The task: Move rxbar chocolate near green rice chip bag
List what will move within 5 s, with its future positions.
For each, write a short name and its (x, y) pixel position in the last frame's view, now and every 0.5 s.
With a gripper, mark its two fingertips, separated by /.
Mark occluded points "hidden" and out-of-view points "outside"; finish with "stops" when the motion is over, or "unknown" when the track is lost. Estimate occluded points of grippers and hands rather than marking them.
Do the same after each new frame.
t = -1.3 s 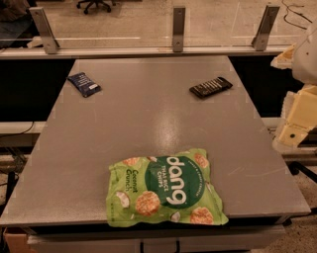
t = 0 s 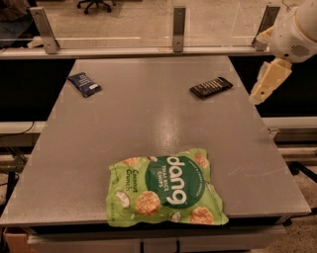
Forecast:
black chocolate rxbar: (211, 87) (211, 87) (211, 87) (211, 87) (211, 87) (211, 87) (212, 87) (212, 86) (216, 86) (222, 87) (228, 87)
robot gripper: (253, 101)/(257, 38) (241, 94)/(247, 40) (230, 93)/(235, 46) (220, 96)/(224, 55) (215, 100)/(219, 65) (213, 100)/(216, 73) (212, 96)/(213, 75) (211, 91)/(211, 78) (216, 91)/(215, 78) (224, 93)/(222, 77) (232, 95)/(229, 76)

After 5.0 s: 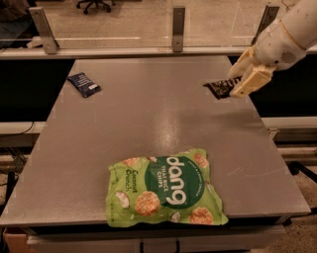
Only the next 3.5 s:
black chocolate rxbar: (228, 87) (224, 110) (220, 130) (216, 137) (211, 143) (209, 148) stops
robot gripper: (232, 95)/(229, 76) (230, 119)/(224, 99) (226, 139)/(219, 119) (222, 146)/(213, 125) (217, 153)/(207, 131) (221, 165)/(201, 127) (240, 168)/(207, 100) (270, 141)/(249, 71)

